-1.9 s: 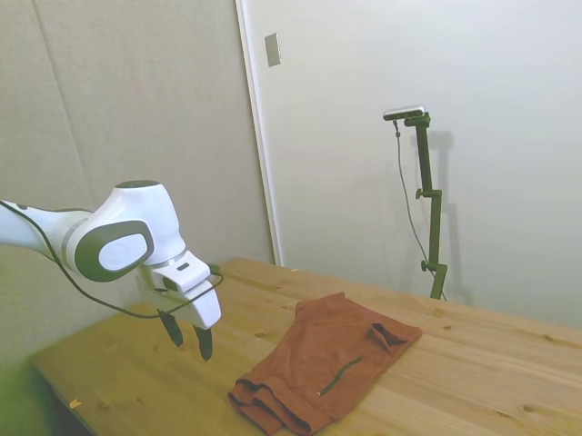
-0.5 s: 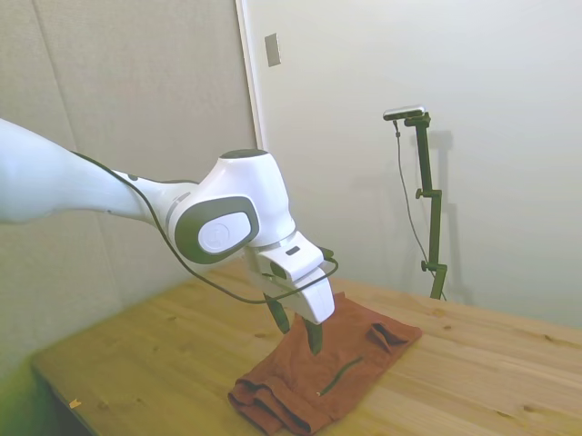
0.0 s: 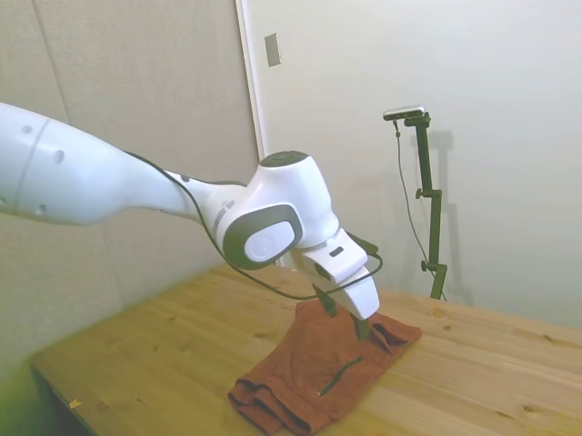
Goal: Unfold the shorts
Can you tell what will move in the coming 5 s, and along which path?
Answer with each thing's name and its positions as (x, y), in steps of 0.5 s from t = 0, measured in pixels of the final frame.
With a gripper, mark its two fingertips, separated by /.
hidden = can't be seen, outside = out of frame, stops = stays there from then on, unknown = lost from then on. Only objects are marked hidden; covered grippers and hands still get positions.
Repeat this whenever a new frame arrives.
rust-brown shorts: (322, 362) (322, 362) (322, 362) (322, 362) (322, 362) (323, 362) (320, 353) (317, 345) (316, 350) stops
robot gripper: (333, 317)/(363, 342) (350, 319)/(375, 342) (366, 321)/(386, 343) (376, 323)/(388, 339) (386, 342)/(393, 348) (380, 327)/(386, 331) (323, 294)/(329, 296) (266, 261)/(272, 262) (241, 276)/(247, 276) (242, 274)/(250, 275) (245, 272)/(262, 274)

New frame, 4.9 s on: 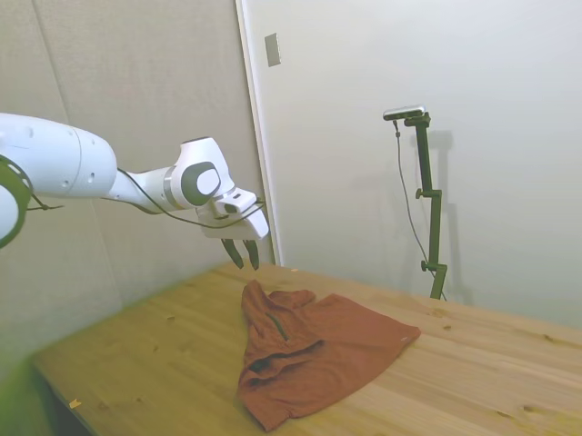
rust-brown shorts: (316, 352) (316, 352) (316, 352) (316, 352) (316, 352) (316, 352) (315, 352) (314, 352) (313, 352) (296, 353) (273, 356)
robot gripper: (241, 268)/(256, 270) (261, 286)/(284, 291) (282, 304)/(312, 312) (298, 320)/(333, 330) (297, 329)/(328, 337) (296, 337)/(322, 343) (293, 342)/(314, 347) (283, 333)/(297, 336) (273, 324)/(280, 325) (200, 335)/(207, 334) (145, 364)/(152, 362)

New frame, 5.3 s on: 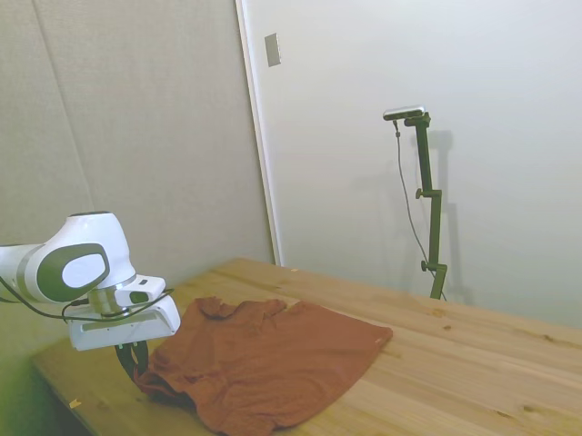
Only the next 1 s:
robot gripper: (134, 379)/(141, 376) (124, 372)/(145, 369) (115, 366)/(148, 363)

